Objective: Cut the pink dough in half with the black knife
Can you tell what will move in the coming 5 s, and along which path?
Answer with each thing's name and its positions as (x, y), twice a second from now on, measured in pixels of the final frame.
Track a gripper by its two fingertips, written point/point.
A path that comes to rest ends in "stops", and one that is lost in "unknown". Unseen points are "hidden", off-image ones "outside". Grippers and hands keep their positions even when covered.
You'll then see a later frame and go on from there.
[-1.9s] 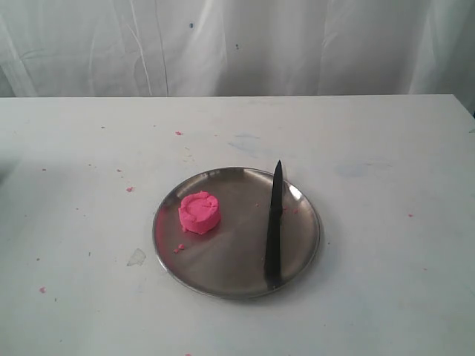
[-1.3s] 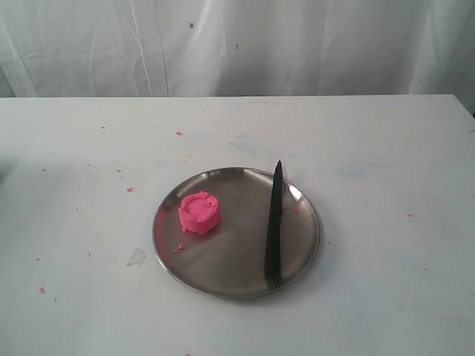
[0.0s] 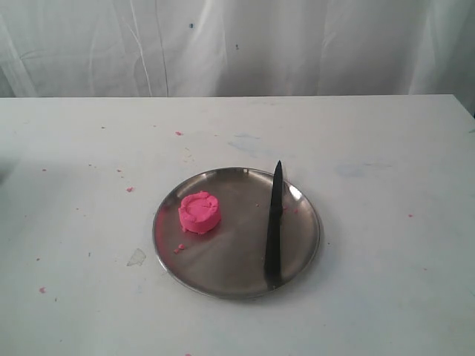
black knife: (275, 224) (275, 224) (275, 224) (275, 224) (277, 221) (283, 206) (290, 220) (287, 228) (282, 234) (276, 239) (279, 248)
robot's right gripper: outside outside (270, 225)/(283, 215) (257, 235)/(286, 220) (265, 246)/(287, 234) (276, 229)/(290, 221) (302, 251)/(315, 242) (292, 261)/(315, 243) (286, 245)/(310, 227) (276, 243)/(300, 227) (271, 264)/(289, 251)

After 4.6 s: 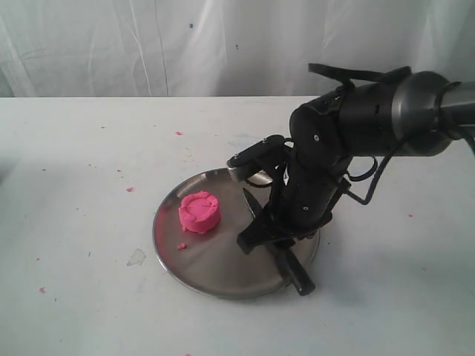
black knife: (275, 240) (280, 250) (283, 258) (278, 256) stops
robot's right gripper: (271, 250)/(295, 234) (274, 263)/(287, 254) (292, 279)/(305, 269) (286, 276)/(302, 264) (329, 200)/(346, 186) (388, 238)/(405, 235) (374, 181)/(389, 179) (301, 228)/(316, 228) (319, 239)/(333, 247) (311, 272)/(329, 283) (294, 290)/(311, 299)

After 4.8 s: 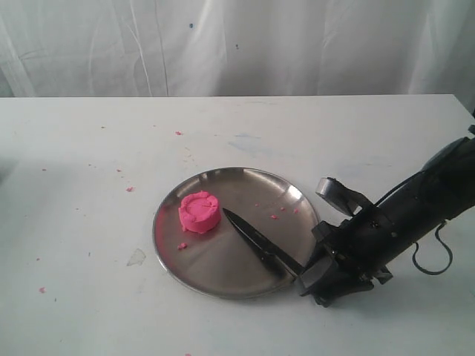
black knife: (277, 255) (277, 255) (277, 255) (274, 255) (281, 252) (283, 240) (257, 168) (251, 117) (261, 127) (262, 122) (262, 119)
robot's right gripper: (294, 290)/(311, 299) (293, 286)/(310, 295) (297, 285)/(312, 292) (294, 295)/(307, 303) (292, 282)/(299, 287) (293, 278)/(300, 282) (286, 210)/(294, 211) (281, 191)/(290, 186) (285, 188)/(295, 183) (285, 186)/(295, 181) (285, 183)/(295, 178)

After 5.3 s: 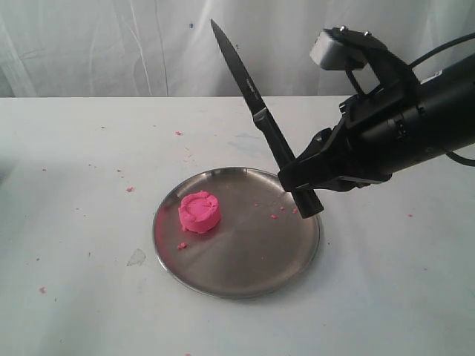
black knife: (261, 117) (260, 119) (263, 123) (273, 124) (280, 144) (273, 184) (265, 189) (265, 190) (267, 190) (269, 205) (265, 215)
pink dough: (200, 212) (200, 212) (200, 212) (200, 212) (200, 212) (200, 212) (201, 212) (208, 211) (222, 210) (226, 209) (226, 209)
robot's left gripper: outside (52, 217)/(55, 218) (120, 189)/(121, 191) (183, 197)/(190, 206) (191, 203)/(198, 212) (174, 194)/(176, 196) (168, 211)/(169, 213) (193, 208)/(194, 210) (214, 213)/(215, 215) (223, 189)/(224, 191) (215, 194)/(216, 196)
robot's right gripper: (282, 181)/(292, 176) (282, 183)/(292, 179) (282, 182)/(292, 177) (294, 186)/(304, 180) (293, 202)/(304, 197) (298, 231)/(309, 225) (290, 238)/(300, 230) (289, 238)/(300, 231) (294, 237)/(304, 230) (297, 255)/(307, 248) (293, 251)/(303, 244)

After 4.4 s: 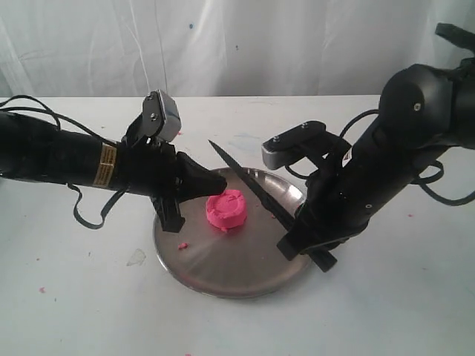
black knife: (269, 203) (266, 213) (262, 220) (256, 215) stops
robot's left gripper: (223, 188)/(224, 190) (214, 197)/(215, 199) (210, 179)/(211, 181) (219, 184)/(220, 186) (217, 183)/(218, 185) (217, 184)/(218, 185) (205, 191)/(206, 192) (203, 163)/(204, 164) (221, 180)/(222, 182) (208, 191)/(209, 193) (222, 178)/(223, 180)
robot's right gripper: (295, 248)/(305, 240) (297, 256)/(307, 249) (283, 255)/(293, 249) (274, 244)/(283, 239) stops

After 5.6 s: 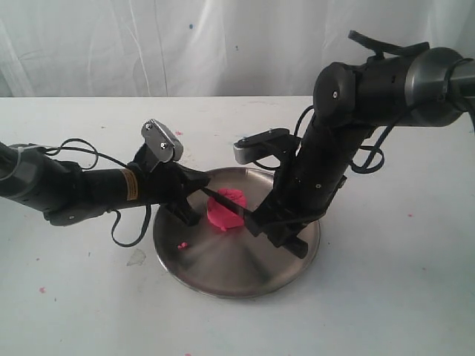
robot's left gripper: (210, 179)/(212, 180) (213, 178)/(214, 180) (211, 181)/(213, 182) (223, 170)/(224, 171) (210, 182)/(212, 184) (210, 184)/(211, 185) (209, 186)/(210, 187) (208, 187)/(210, 189) (209, 188)/(210, 190) (215, 188)/(216, 190) (211, 189)/(212, 190)
robot's right gripper: (272, 242)/(282, 236) (272, 241)/(281, 236) (272, 252)/(281, 246) stops

